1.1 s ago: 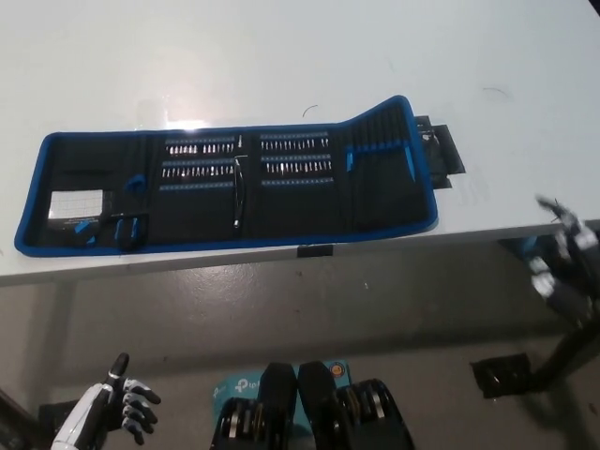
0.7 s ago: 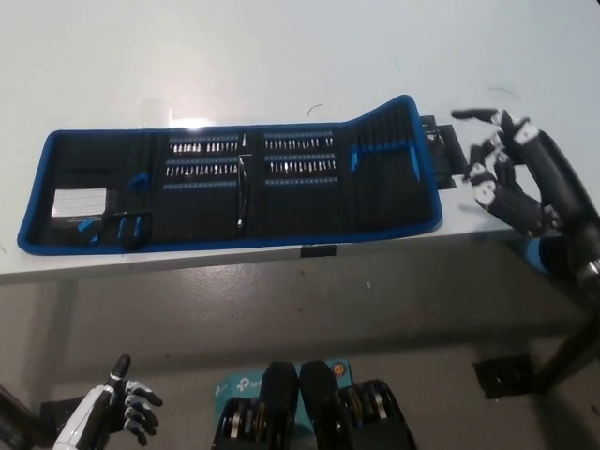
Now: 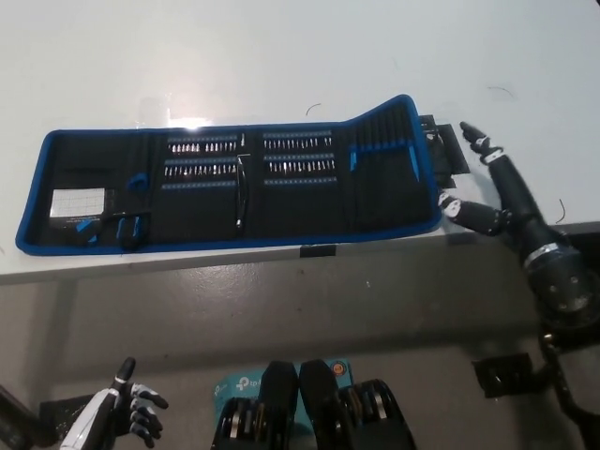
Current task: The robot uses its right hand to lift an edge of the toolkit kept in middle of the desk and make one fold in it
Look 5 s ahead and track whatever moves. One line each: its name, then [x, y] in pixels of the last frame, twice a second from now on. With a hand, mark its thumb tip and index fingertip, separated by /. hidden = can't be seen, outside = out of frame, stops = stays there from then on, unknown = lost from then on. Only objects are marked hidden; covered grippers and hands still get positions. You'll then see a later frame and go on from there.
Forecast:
black toolkit case with blue trim: [232, 185] [228, 185] [222, 185] [214, 185] [202, 188] [177, 197] [173, 198] [174, 198] [168, 198] [171, 198] [177, 198]
left robot hand: [130, 360]/[167, 406] [132, 360]/[167, 406] [132, 362]/[168, 409] [133, 365]/[169, 411] [135, 364]/[172, 409] [137, 363]/[172, 410] [141, 359]/[176, 406] [141, 360]/[176, 408] [140, 363]/[172, 413] [138, 369]/[173, 418] [136, 376]/[172, 424]
right robot hand: [438, 192]/[462, 125] [404, 205]/[429, 147] [385, 210]/[412, 166] [388, 183]/[402, 161] [365, 174]/[371, 153] [292, 229]/[283, 206] [277, 234]/[265, 215] [278, 232]/[271, 210] [263, 273]/[243, 204] [289, 251]/[269, 175] [342, 202]/[327, 119]

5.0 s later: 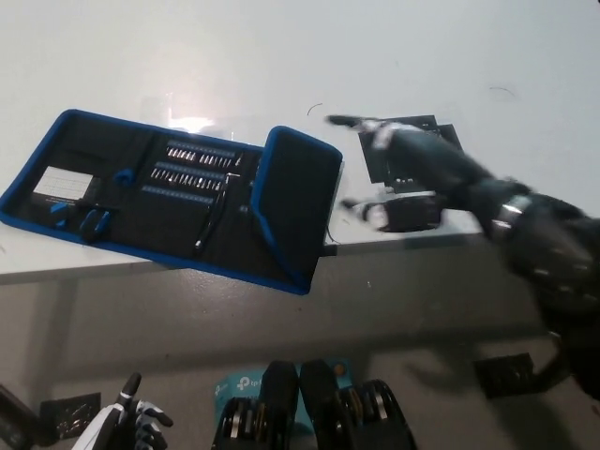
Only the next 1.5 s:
right robot hand: [342, 202]/[327, 119] [508, 228]/[512, 158] outside outside

